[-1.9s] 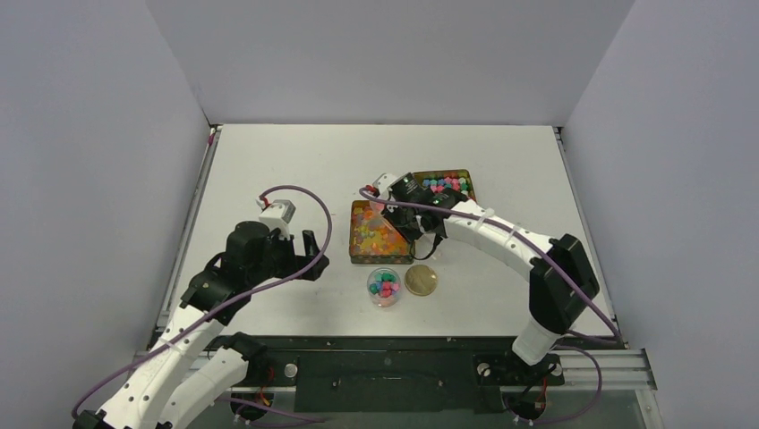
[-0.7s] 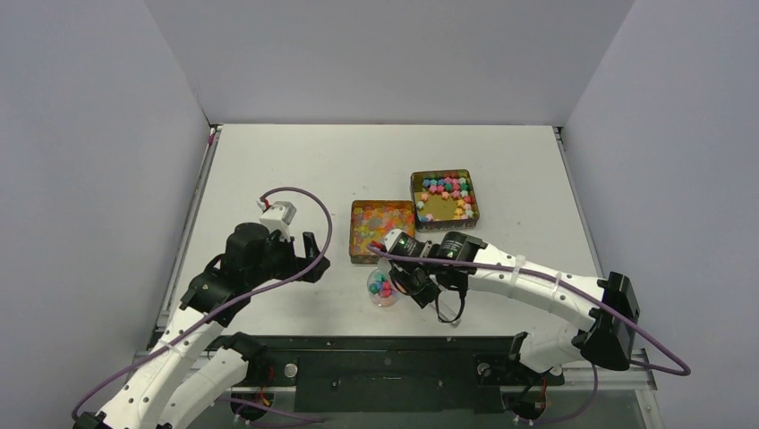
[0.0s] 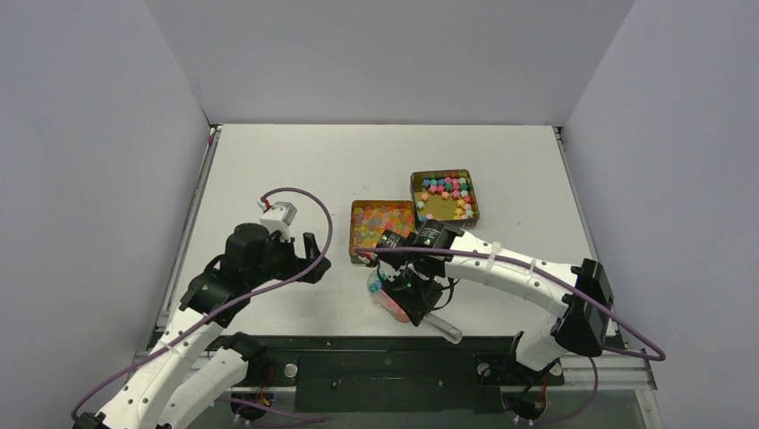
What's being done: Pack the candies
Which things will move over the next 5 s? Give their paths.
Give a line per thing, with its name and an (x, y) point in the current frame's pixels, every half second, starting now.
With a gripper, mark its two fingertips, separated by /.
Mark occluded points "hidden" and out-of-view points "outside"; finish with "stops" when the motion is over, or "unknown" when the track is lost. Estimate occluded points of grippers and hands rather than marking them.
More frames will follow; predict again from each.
clear plastic scoop: (412, 309) (413, 308) (411, 307) (412, 307) (414, 308) (403, 305) (390, 302) (382, 300) (383, 295) (387, 290) (387, 279)
robot's left gripper: (300, 258)/(330, 263) (301, 258)/(331, 264) (301, 259)/(331, 265) (301, 259)/(331, 265) (303, 260)/(332, 266) (311, 263)/(339, 270) (324, 269)/(349, 274) (327, 274)/(351, 279) (327, 276)/(351, 281) (334, 272)/(356, 277) (336, 263)/(357, 266)
robot's right gripper: (414, 324)/(418, 320) (415, 322)/(420, 318) (413, 320)/(418, 317) (408, 316)/(413, 314) (408, 316)/(413, 314) (405, 313)/(410, 309) (392, 313)/(395, 307) (387, 308)/(391, 302) (389, 304)/(392, 297) (396, 300)/(399, 293) (398, 292)/(401, 285)

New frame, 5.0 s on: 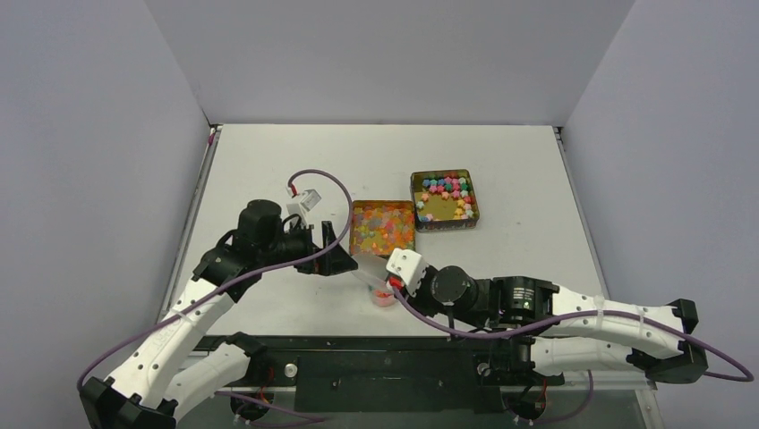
clear plastic scoop: (387, 279) hidden (400, 240) (398, 237) (395, 234) (392, 233) (391, 233) (392, 233) (389, 231) (384, 226) (384, 223)
robot's left gripper: (335, 262)/(357, 265) (305, 240)/(335, 244) (299, 253)/(329, 258) (293, 253)/(324, 257) (282, 249)/(315, 250) stops
robot's right gripper: (398, 291)/(401, 284) (411, 265)/(415, 259) (415, 253)/(419, 248) (414, 251)/(418, 245) (412, 245)/(416, 240) (410, 246)/(414, 241) (406, 246)/(410, 240) (403, 243)/(407, 238) (394, 235)/(397, 230) (379, 231)/(382, 227) (373, 232)/(377, 228)

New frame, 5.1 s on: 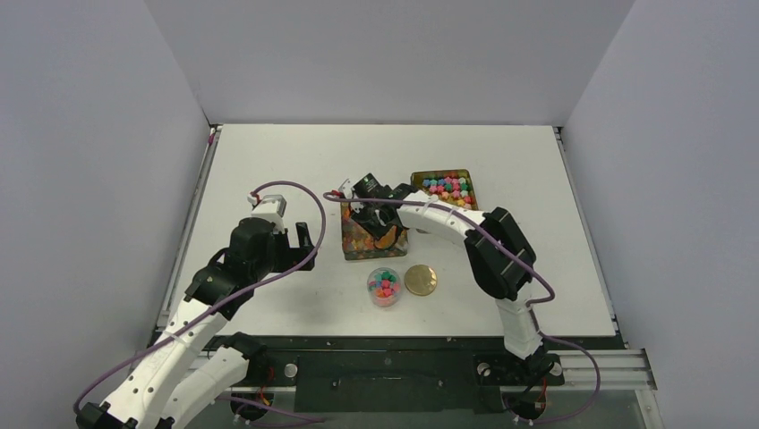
clear plastic scoop: (384, 222) (381, 219) (387, 226) (401, 238) (413, 253) (418, 286) (419, 304) (419, 306) (419, 303) (422, 303) (428, 301)
robot's right gripper: (372, 233)/(376, 229) (373, 232)/(377, 228) (382, 235)/(386, 231) (397, 239)/(401, 234) (404, 258)/(409, 253) (413, 292)/(417, 287) (418, 315)/(423, 310) (418, 318)/(422, 313) (417, 312)/(422, 307) (420, 315)/(425, 310) (424, 311)/(429, 307)

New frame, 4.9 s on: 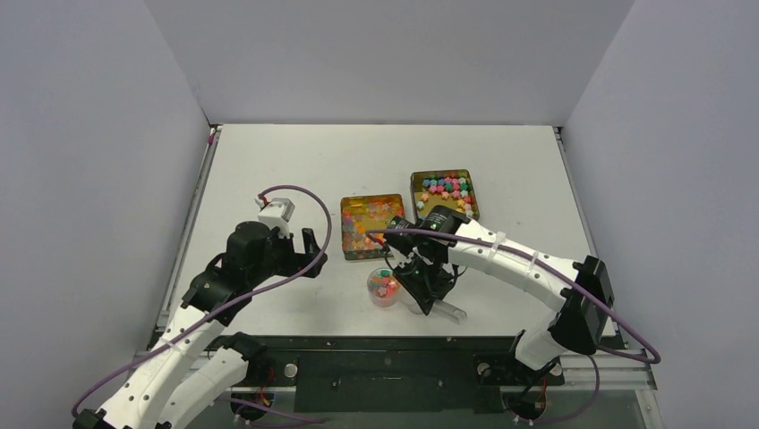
clear plastic scoop: (428, 305) (425, 276) (458, 227) hidden (522, 220) (520, 219) (519, 215) stops
robot's right gripper: (424, 313)/(429, 309) (421, 283)/(427, 279) (447, 235)/(453, 234) (479, 217)/(485, 218) (509, 217)/(515, 220) (514, 222)/(519, 225) (513, 222)/(518, 225) (511, 218)/(516, 221) (506, 217)/(519, 224) (511, 203)/(531, 214) (484, 205)/(512, 216)

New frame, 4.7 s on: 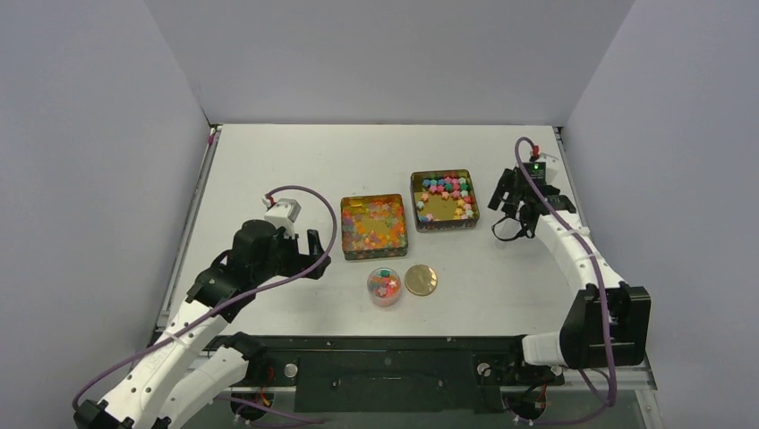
robot's right gripper: (498, 204)/(523, 216) (468, 214)/(501, 225) (434, 233)/(468, 238) (409, 254)/(443, 255) (402, 264)/(434, 264) (400, 273)/(432, 271) (400, 278)/(432, 275) (399, 280)/(431, 277) (403, 281)/(430, 278) (410, 284)/(437, 280) (399, 272)/(427, 266)

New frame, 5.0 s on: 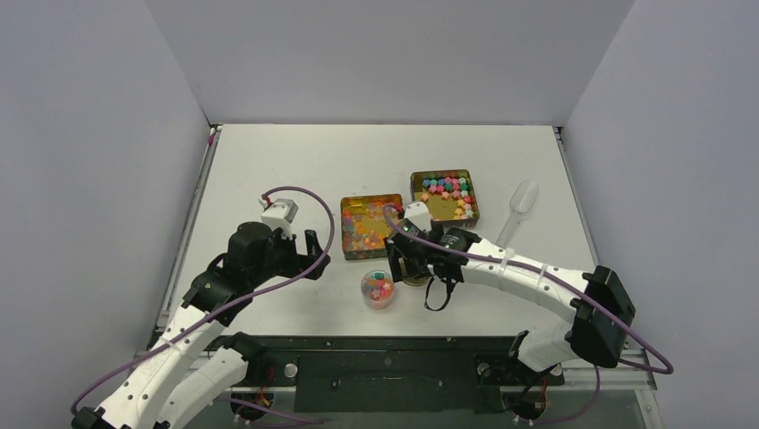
clear round candy jar: (378, 289) (378, 289) (378, 289) (378, 289) (378, 289) (378, 289) (378, 289) (378, 289) (384, 289) (394, 288) (397, 288)
round gold lid: (415, 270) (392, 278) (377, 283) (377, 285) (377, 286) (377, 286) (377, 287) (378, 287) (384, 287) (394, 286) (397, 286)
robot's right gripper: (397, 271)/(425, 265) (369, 279)/(397, 268) (361, 288)/(387, 276) (360, 290)/(386, 278) (358, 290)/(384, 278) (361, 292)/(387, 280) (360, 293)/(387, 281) (361, 292)/(387, 281) (365, 291)/(392, 281) (380, 288)/(407, 279) (379, 289)/(409, 279)

